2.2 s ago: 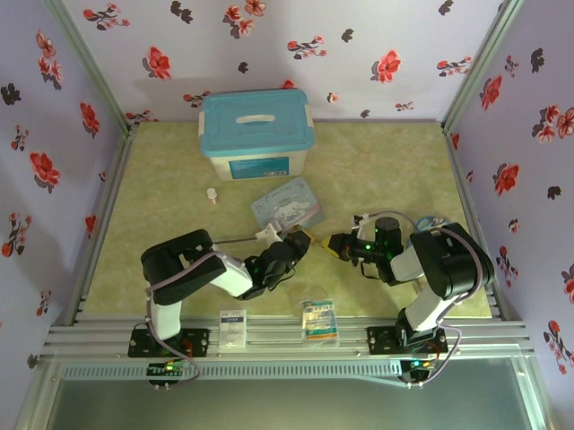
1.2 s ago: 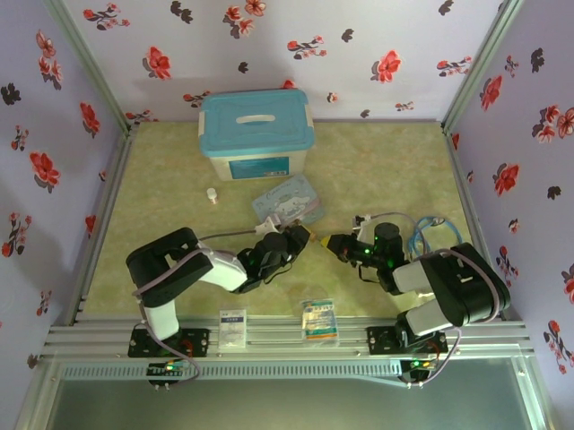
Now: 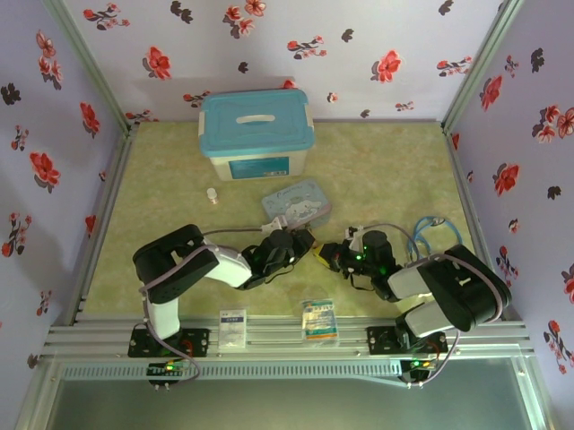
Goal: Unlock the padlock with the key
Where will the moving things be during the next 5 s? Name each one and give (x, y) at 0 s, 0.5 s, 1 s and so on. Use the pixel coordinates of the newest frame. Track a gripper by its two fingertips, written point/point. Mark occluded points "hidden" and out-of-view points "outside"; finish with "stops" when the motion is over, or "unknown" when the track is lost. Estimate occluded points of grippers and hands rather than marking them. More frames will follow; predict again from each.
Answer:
brass long-shackle padlock: (310, 236) (310, 234) (310, 232) (310, 235) (308, 239) (306, 241) (303, 241) stops
small metal key: (317, 248) (317, 246) (317, 243) (316, 246) (314, 250) hidden hidden hidden (304, 254) stops
robot's left gripper: (312, 239)/(314, 236) (315, 237)/(316, 236) (312, 233)/(313, 231) (313, 236)/(314, 235) (308, 242)/(309, 241) (307, 243)/(308, 241) (305, 244)/(306, 243) stops
robot's right gripper: (315, 252)/(315, 252) (317, 251)/(317, 251) (315, 246)/(315, 246) (315, 242)/(322, 248) (320, 256)/(333, 254) (308, 258)/(317, 254) (307, 259)/(311, 257) (307, 258)/(308, 257) (306, 257)/(306, 257) stops

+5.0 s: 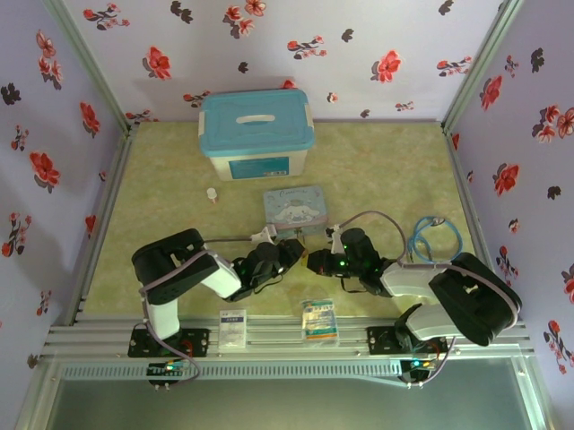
light blue cartoon tin box: (296, 211) (295, 214) (295, 216) (293, 217) (290, 219) stops
brass long-shackle padlock: (300, 243) (298, 246) (295, 248) (294, 250) hidden hidden hidden hidden hidden hidden (282, 253)
small metal key: (304, 257) (301, 260) (297, 263) (295, 265) hidden hidden hidden (277, 274) hidden hidden hidden
robot's left gripper: (303, 247)/(304, 245) (301, 248)/(302, 247) (295, 251)/(297, 250) (291, 252)/(293, 251) (280, 257)/(285, 257) (274, 265)/(281, 266) (276, 267)/(285, 270) (279, 265)/(290, 269) (245, 226)/(278, 229) (235, 228)/(265, 226) (229, 230)/(259, 226)
robot's right gripper: (305, 261)/(305, 261) (307, 256)/(317, 258) (322, 239)/(338, 240) (321, 231)/(337, 231) (318, 225)/(334, 225) (317, 225)/(333, 225) (316, 226)/(331, 226) (319, 229)/(335, 229) (308, 243)/(333, 241) (280, 263)/(303, 261) (276, 263)/(294, 261)

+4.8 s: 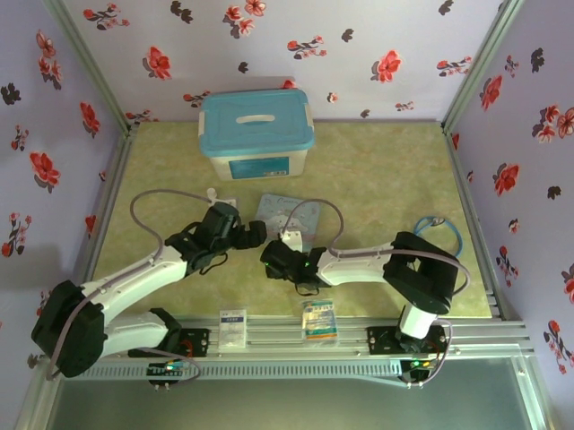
light blue cartoon tin box: (286, 221) (287, 221) (288, 220) (293, 221) (295, 218) (293, 214) (294, 210) (297, 207) (297, 203) stops
brass long-shackle padlock: (281, 253) (283, 253) (286, 253) (294, 253) (295, 251) (294, 246) (291, 242) (293, 238) (297, 232) (303, 228) (310, 224)
robot's left gripper: (232, 230)/(261, 228) (237, 225)/(262, 223) (251, 228)/(266, 226) (254, 228)/(273, 224) (262, 224)/(276, 224) (259, 220)/(276, 220) (267, 208)/(278, 207) stops
robot's right gripper: (274, 262)/(294, 260) (282, 263)/(297, 262) (290, 264)/(298, 263) (301, 264)/(308, 265) (299, 260)/(306, 262) (294, 252)/(300, 256) (293, 249)/(298, 253) (290, 241)/(294, 246) (297, 231)/(299, 236) (308, 227)/(310, 232) (313, 224)/(315, 229)

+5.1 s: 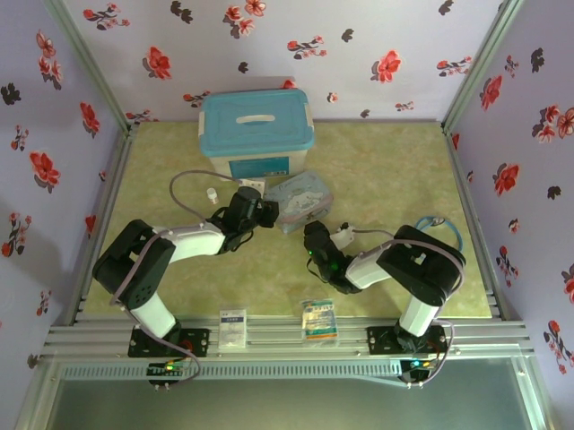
brass long-shackle padlock: (311, 224) (314, 222) (316, 225) (326, 222) (343, 214) (346, 236) (348, 251) (352, 255) stops
robot's left gripper: (267, 205)/(274, 206) (262, 206)/(274, 206) (269, 199)/(289, 199) (274, 200)/(285, 200) (271, 198)/(283, 198) (264, 191)/(279, 192) (250, 191)/(271, 192) (244, 198)/(266, 199) (245, 202)/(266, 203) (247, 205)/(268, 205) (229, 196)/(255, 195)
robot's right gripper: (314, 223)/(316, 228) (310, 226)/(313, 231) (314, 231)/(317, 236) (326, 218)/(329, 223) (338, 213)/(342, 218) (341, 246)/(347, 248) (349, 256)/(356, 256) (359, 259)/(367, 258) (334, 259)/(341, 259) (347, 262)/(354, 262) (347, 261)/(363, 259)

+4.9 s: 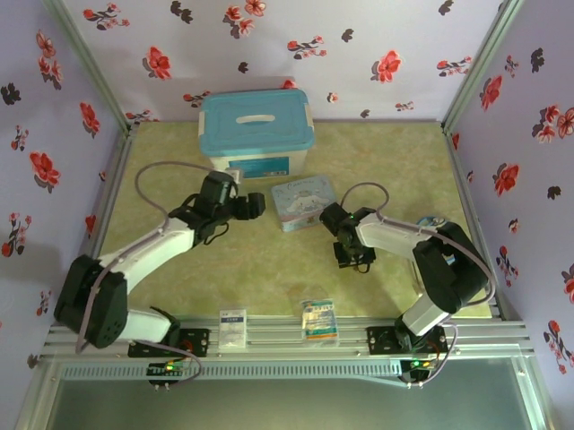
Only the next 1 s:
robot's left gripper: (237, 200)/(260, 199) (147, 199)/(180, 188) (142, 211)/(175, 205)
robot's right gripper: (348, 262)/(362, 260) (374, 204)/(404, 211) (398, 208)/(427, 215)

